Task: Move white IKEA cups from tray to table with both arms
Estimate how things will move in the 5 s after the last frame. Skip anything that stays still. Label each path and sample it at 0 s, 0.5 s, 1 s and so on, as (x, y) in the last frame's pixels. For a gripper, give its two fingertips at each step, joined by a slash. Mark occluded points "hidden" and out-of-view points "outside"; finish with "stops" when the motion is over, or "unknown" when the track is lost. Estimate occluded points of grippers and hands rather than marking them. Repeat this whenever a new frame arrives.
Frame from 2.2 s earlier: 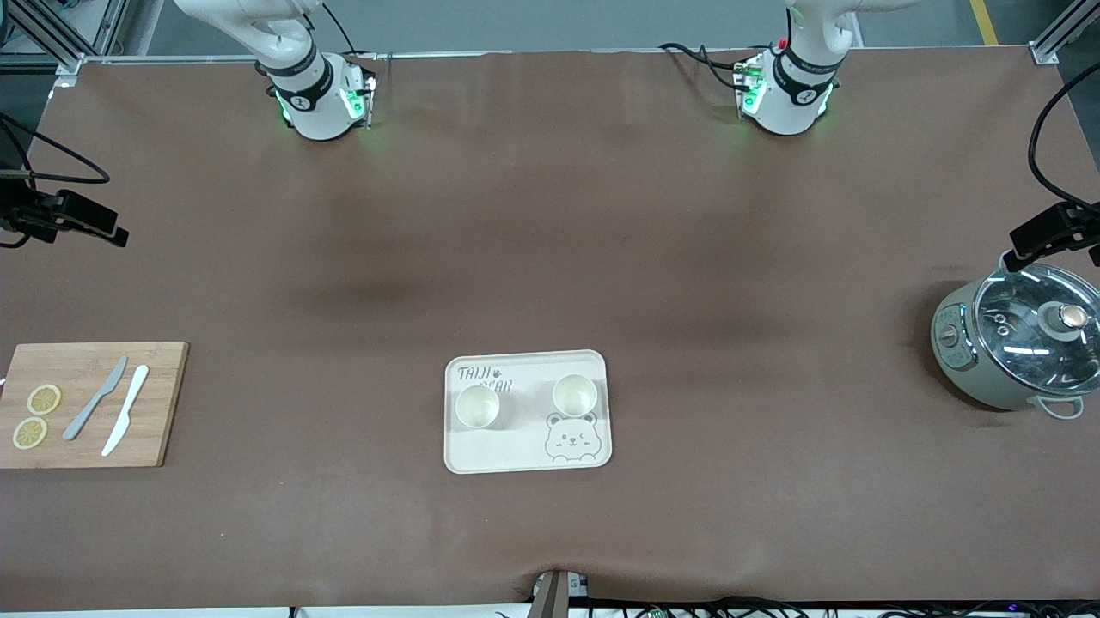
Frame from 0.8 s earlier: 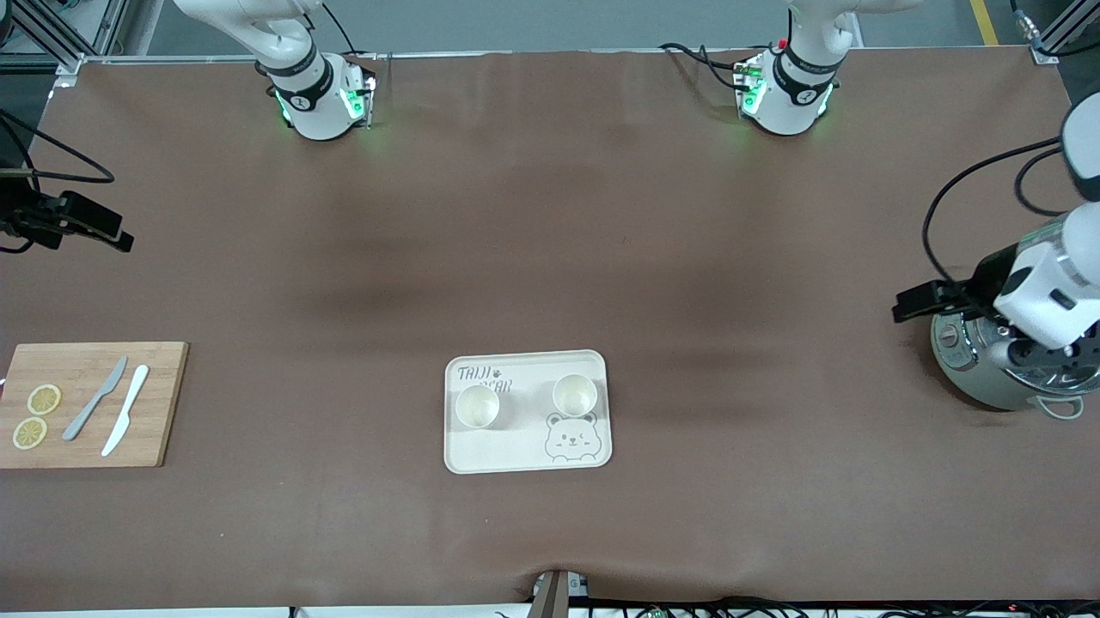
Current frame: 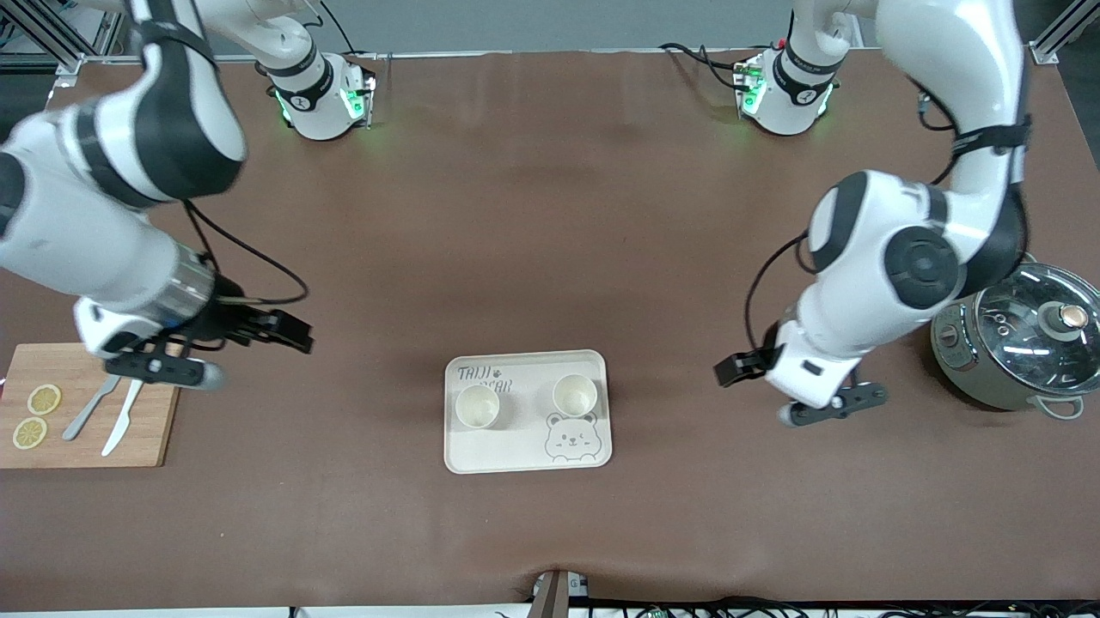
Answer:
white cup: (478, 407) (478, 407) (478, 407) (478, 407) (478, 407) (478, 407) (478, 407) (474, 408) (469, 409) (469, 403) (384, 388)
white cup: (574, 395) (574, 395) (574, 395) (574, 395) (574, 395) (572, 398) (574, 406) (605, 423) (679, 446) (763, 460) (827, 463)
robot's left gripper: (727, 380)/(781, 367) (658, 396)/(709, 379) (607, 403)/(654, 384) (576, 401)/(620, 381) (567, 402)/(609, 382) (577, 398)/(591, 391) (585, 400)/(586, 399) (618, 415)/(619, 414) (695, 438)/(696, 438) (775, 452)/(776, 452) (846, 455)/(848, 454)
robot's right gripper: (251, 339)/(307, 346) (323, 372)/(377, 379) (375, 399)/(426, 404) (399, 409)/(447, 413) (417, 407)/(464, 412) (430, 410)/(476, 414) (438, 411)/(477, 414) (457, 414)/(461, 414) (458, 414)/(460, 414) (461, 408)/(463, 408) (370, 386)/(372, 386)

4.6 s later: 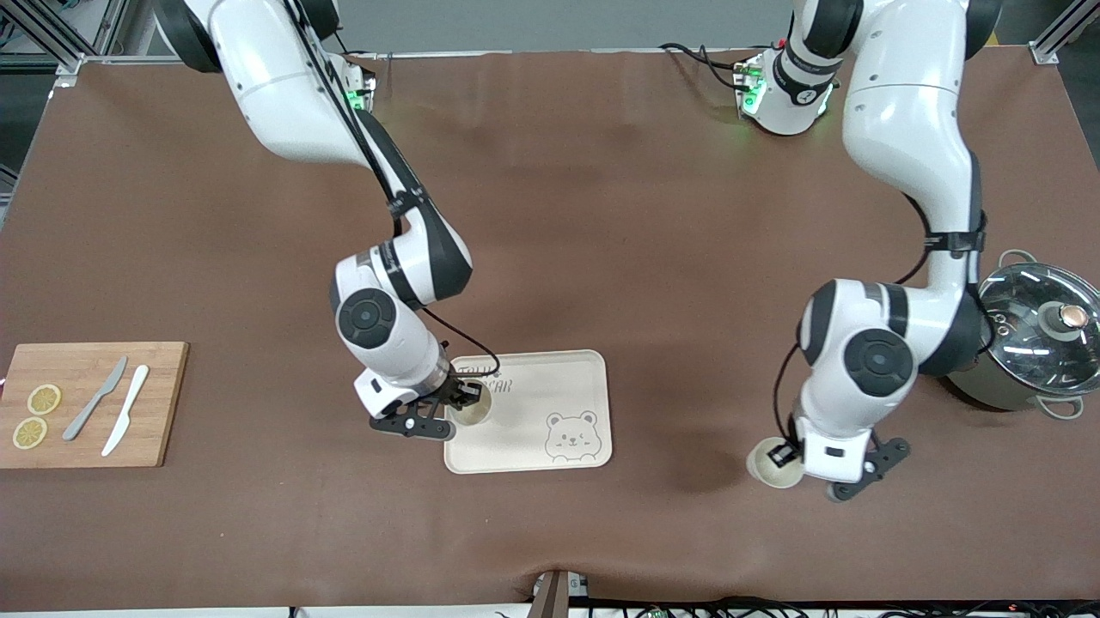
white cup: (469, 402) (369, 386) (306, 399) (242, 412) (251, 428) (257, 435) stops
white cup: (775, 462) (835, 463) (847, 462) (858, 460) stops
robot's left gripper: (787, 454)/(789, 453) (852, 454)/(853, 453) (868, 448)/(869, 447) (874, 452)/(876, 451) (866, 467)/(895, 446) (879, 473)/(922, 447) (889, 428)/(942, 410) (910, 359)/(971, 349) (925, 330)/(991, 323) (941, 309)/(1010, 303) (944, 306)/(1014, 300)
robot's right gripper: (458, 405)/(460, 405) (351, 385)/(353, 385) (241, 398)/(243, 398) (228, 418)/(230, 417) (233, 435)/(235, 435) (245, 446)/(246, 445) (246, 448)/(248, 447) (248, 449)/(249, 448) (240, 453)/(258, 445) (208, 461)/(255, 442) (186, 447)/(235, 425)

